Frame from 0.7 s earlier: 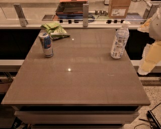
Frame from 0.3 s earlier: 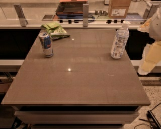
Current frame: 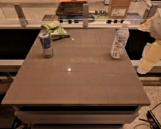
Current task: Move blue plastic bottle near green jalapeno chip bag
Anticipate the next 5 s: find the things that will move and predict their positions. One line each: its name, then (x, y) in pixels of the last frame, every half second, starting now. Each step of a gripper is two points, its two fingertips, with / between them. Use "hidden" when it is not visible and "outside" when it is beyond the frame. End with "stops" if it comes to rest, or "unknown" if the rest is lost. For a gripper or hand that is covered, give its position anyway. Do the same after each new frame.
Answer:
clear plastic water bottle: (120, 42) (120, 42) (120, 42) (120, 42) (120, 42) (119, 42) (118, 42) (117, 42) (117, 42) (115, 39) (111, 30)
robot gripper: (140, 72)/(139, 28) (136, 64)/(142, 24) (131, 58)/(142, 23) (125, 53)/(141, 24) (120, 47)/(140, 24) (117, 46)/(132, 28) (114, 44)/(124, 32) (111, 43)/(119, 35) (111, 42)/(118, 35) (109, 39)/(117, 32) (105, 29)/(113, 24)

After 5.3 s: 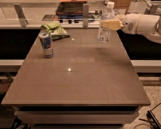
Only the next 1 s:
clear plastic water bottle: (106, 24) (97, 21) (87, 20)
robot gripper: (101, 23)/(108, 18) (91, 20)/(98, 15) (82, 19)/(88, 15)

